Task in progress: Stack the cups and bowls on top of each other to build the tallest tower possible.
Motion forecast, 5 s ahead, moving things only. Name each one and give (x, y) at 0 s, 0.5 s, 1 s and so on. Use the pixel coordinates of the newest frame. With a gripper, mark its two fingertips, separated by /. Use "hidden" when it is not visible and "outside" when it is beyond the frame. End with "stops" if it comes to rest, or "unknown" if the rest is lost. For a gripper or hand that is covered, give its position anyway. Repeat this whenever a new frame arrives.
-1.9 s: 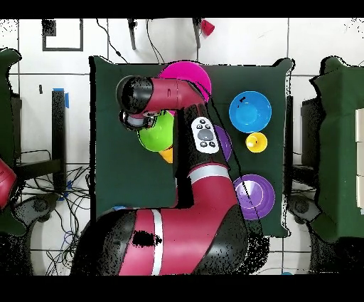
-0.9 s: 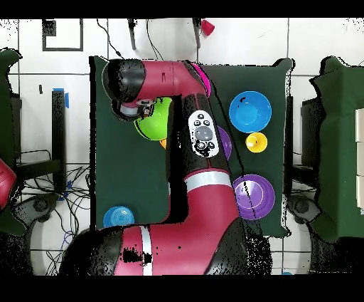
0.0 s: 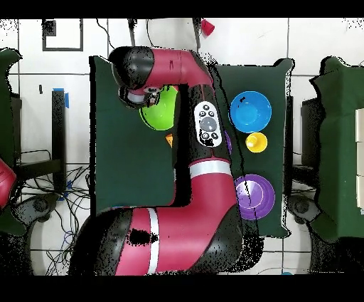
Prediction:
green bowl: (162, 108) (160, 112) (162, 110) (165, 106) (171, 99) (178, 95) (183, 95) (184, 95) (181, 95) stops
gripper: (140, 104)/(140, 104) (145, 101)/(145, 101) (147, 98)/(147, 98) (149, 95)/(149, 95) (152, 90)/(152, 90) (158, 91)/(158, 91) (162, 92)/(162, 92) (164, 96)/(164, 96) (159, 96)/(170, 98) (158, 93)/(169, 95) (156, 92)/(167, 94)

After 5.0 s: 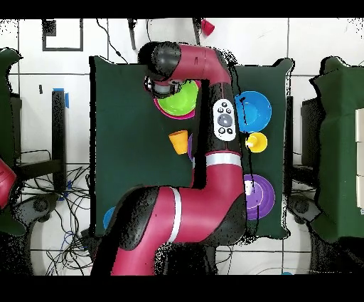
gripper: (156, 92)/(167, 94) (150, 100)/(161, 101) (148, 96)/(160, 97) (144, 103)/(156, 104) (139, 112)/(152, 112) (137, 109)/(149, 108) (129, 98)/(142, 98) (130, 88)/(143, 87) (133, 88)/(146, 87) (136, 91)/(149, 91) (142, 109)/(154, 109)

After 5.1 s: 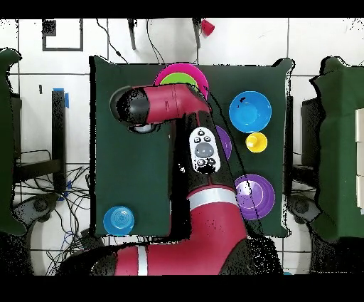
gripper: (143, 113)/(155, 112) (155, 133)/(166, 133) (161, 162)/(172, 161) (165, 180)/(176, 179) (168, 185)/(179, 185) (168, 184)/(179, 183) (164, 181)/(174, 180) (164, 183)/(174, 182) (161, 189)/(171, 189) (156, 191)/(166, 191) (146, 196)/(157, 196)

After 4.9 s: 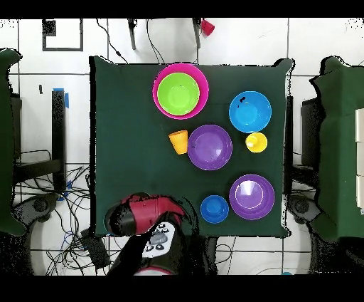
gripper: (149, 195)/(159, 196) (137, 193)/(148, 194) (131, 185)/(142, 186) (129, 179)/(140, 179) (131, 186)/(143, 187) (137, 192)/(148, 193) (137, 200)/(148, 200) (130, 214)/(140, 213) (132, 220)/(142, 220) (136, 221)/(147, 221) (136, 222)/(146, 222)

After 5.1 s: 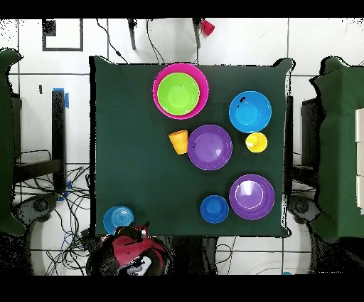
gripper: (135, 222)/(146, 222) (132, 219)/(143, 218) (130, 219)/(141, 219) (132, 223)/(143, 223) (133, 224)/(144, 224) (132, 221)/(143, 221) (126, 218)/(137, 219) (123, 216)/(134, 217) (127, 223)/(138, 224) (132, 226)/(142, 226) (133, 225)/(143, 226)

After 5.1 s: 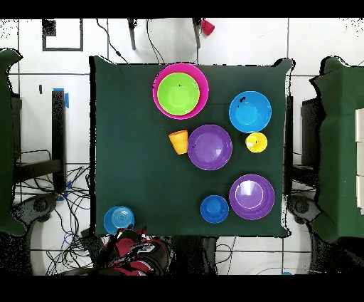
light blue cup: (119, 221) (119, 221) (119, 221) (119, 221) (119, 221) (119, 221) (121, 225) (123, 231) (123, 235) (120, 231) (116, 226)
gripper: (133, 225)/(143, 226) (133, 225)/(143, 226) (132, 224)/(143, 225) (130, 221)/(140, 222) (125, 216)/(136, 217) (126, 222)/(137, 223) (129, 229)/(139, 230) (129, 230)/(139, 231) (130, 230)/(138, 230) (131, 229)/(136, 229) (130, 225)/(130, 225)

